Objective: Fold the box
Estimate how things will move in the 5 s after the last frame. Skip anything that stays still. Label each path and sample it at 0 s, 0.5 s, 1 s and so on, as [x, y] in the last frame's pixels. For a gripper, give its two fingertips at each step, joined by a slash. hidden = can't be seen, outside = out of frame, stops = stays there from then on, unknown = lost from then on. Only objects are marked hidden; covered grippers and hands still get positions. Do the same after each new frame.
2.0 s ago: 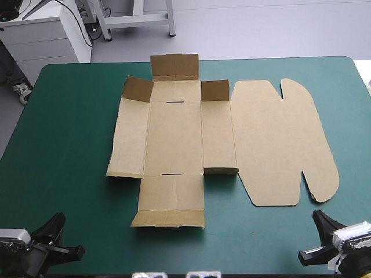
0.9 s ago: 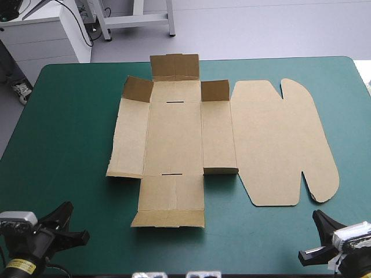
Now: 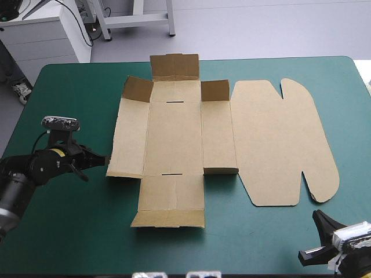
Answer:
brown cardboard box: [222, 142] [222, 142] [222, 142] [222, 142] [222, 142] [222, 142] [222, 143] [214, 150] [207, 167] [204, 172] [211, 174]
left gripper: [96, 156]/[108, 160] [98, 138]/[98, 131] [105, 148]/[108, 145] [104, 148]/[115, 140] [113, 151]/[126, 142] [123, 154]/[133, 147] [127, 153]/[129, 150] [123, 145]/[125, 143] [138, 118]/[140, 119] [153, 97]/[155, 99] [170, 92]/[171, 94]

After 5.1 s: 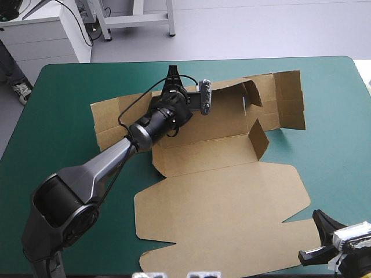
brown cardboard box: [214, 174] [214, 175] [214, 177] [214, 181] [216, 183] [216, 183] [216, 183] [217, 183] [216, 184] stops
left gripper: [175, 92]/[176, 94] [177, 98]/[177, 95] [178, 106]/[178, 101] [176, 119]/[176, 115] [176, 124]/[176, 120] stops
right gripper: [300, 256]/[316, 212] [300, 256]/[316, 212] [300, 252]/[316, 210] [299, 240]/[315, 205] [293, 214]/[311, 188] [284, 147]/[306, 127] [279, 114]/[295, 101] [274, 92]/[283, 88] [273, 108]/[279, 106] [273, 128]/[276, 123] [273, 149]/[272, 138]

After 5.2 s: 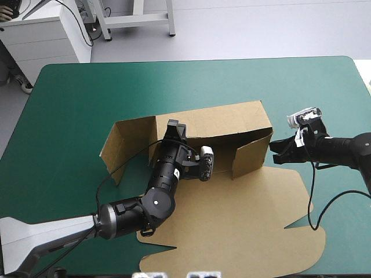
brown cardboard box: [214, 186] [214, 186] [214, 185] [214, 186] [214, 186] [215, 185] [215, 183] [214, 177] stops
left gripper: [173, 123]/[173, 120] [173, 123]/[173, 120] [173, 123]/[173, 120] [173, 123]/[173, 120] [174, 123]/[174, 120] [174, 123]/[174, 119] [177, 131]/[177, 121] [186, 147]/[191, 132] [173, 160]/[188, 149] [70, 127]/[116, 147] [70, 144]/[80, 202]
right gripper: [273, 158]/[270, 145] [270, 157]/[267, 147] [267, 155]/[264, 149] [254, 166]/[251, 153] [250, 167]/[252, 150] [251, 163]/[260, 143] [250, 157]/[260, 140] [248, 147]/[258, 132] [247, 142]/[257, 128] [249, 138]/[256, 131] [250, 138]/[257, 133]

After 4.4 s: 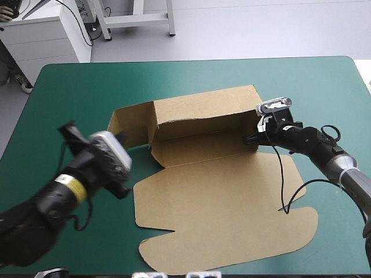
brown cardboard box: [211, 175] [212, 177] [212, 177] [212, 177] [211, 178] [214, 181] [223, 182] [219, 185] [216, 178] stops
left gripper: [71, 123]/[125, 135] [66, 143]/[78, 200] [90, 143]/[99, 198] [109, 145]/[119, 187] [88, 135]/[101, 160] [66, 125]/[81, 143] [61, 121]/[77, 136] [61, 119]/[77, 135] [61, 120]/[77, 136] stops
right gripper: [249, 138]/[256, 131] [250, 138]/[257, 133] [250, 138]/[257, 133] [250, 138]/[257, 133] [250, 138]/[257, 133] [258, 136]/[264, 133] [270, 132]/[277, 131] [265, 133]/[272, 132] [257, 118]/[264, 117] [252, 122]/[264, 120] [252, 124]/[269, 121]

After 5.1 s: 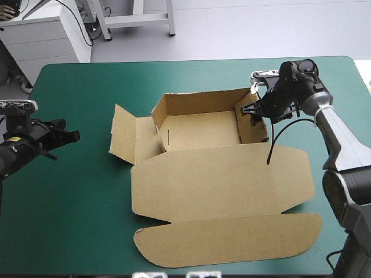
brown cardboard box: [214, 177] [215, 177] [217, 163] [215, 143] [215, 147] [216, 157] [216, 157] [218, 157] [221, 157] [221, 160] [221, 161]
left gripper: [64, 122]/[79, 136] [66, 123]/[79, 137] [67, 124]/[80, 135] [72, 125]/[82, 131] [96, 125]/[103, 128] [120, 127]/[125, 130] [129, 124]/[133, 126] [135, 118]/[139, 121] [144, 111]/[147, 115] [146, 107]/[148, 110] [147, 113]/[151, 114]
right gripper: [253, 124]/[271, 121] [254, 136]/[262, 135] [265, 115]/[273, 113] [279, 97]/[286, 94] [269, 99]/[276, 96] [257, 105]/[264, 102] [253, 105]/[260, 103] stops

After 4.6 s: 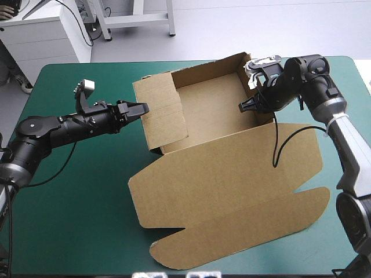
brown cardboard box: [221, 160] [221, 161] [221, 161] [220, 161] [217, 160] [214, 158] [212, 158] [213, 166] [215, 174] [216, 180] [216, 180]
left gripper: [146, 106]/[148, 109] [147, 116]/[152, 116] [149, 125]/[157, 124] [150, 132]/[160, 129] [148, 127]/[157, 125] [146, 122]/[155, 121] [146, 119]/[154, 119] [150, 124]/[157, 125] [153, 130]/[161, 131] [156, 135]/[166, 136] [153, 131]/[173, 132]
right gripper: [255, 108]/[262, 105] [252, 105]/[259, 103] [249, 103]/[256, 100] [246, 102]/[253, 99] [247, 104]/[254, 101] [247, 106]/[254, 104] [247, 109]/[254, 107] [246, 117]/[253, 115] [245, 124]/[252, 124] [242, 131]/[252, 130] [235, 131]/[257, 129]

